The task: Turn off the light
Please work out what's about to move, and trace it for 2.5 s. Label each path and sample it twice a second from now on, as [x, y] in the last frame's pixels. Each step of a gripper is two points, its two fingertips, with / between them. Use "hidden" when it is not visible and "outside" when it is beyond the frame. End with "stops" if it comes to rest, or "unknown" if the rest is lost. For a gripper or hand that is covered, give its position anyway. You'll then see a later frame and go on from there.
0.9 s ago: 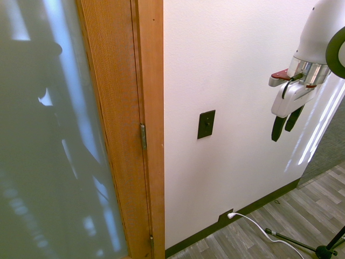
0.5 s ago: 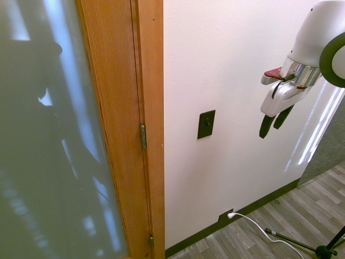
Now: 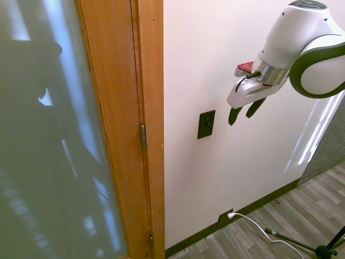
white robot gripper with black fingers: [231, 125]/[248, 118] [208, 125]/[226, 117] [208, 125]/[220, 119] [207, 126]/[215, 121] [207, 126]/[214, 123] [206, 126]/[212, 124]

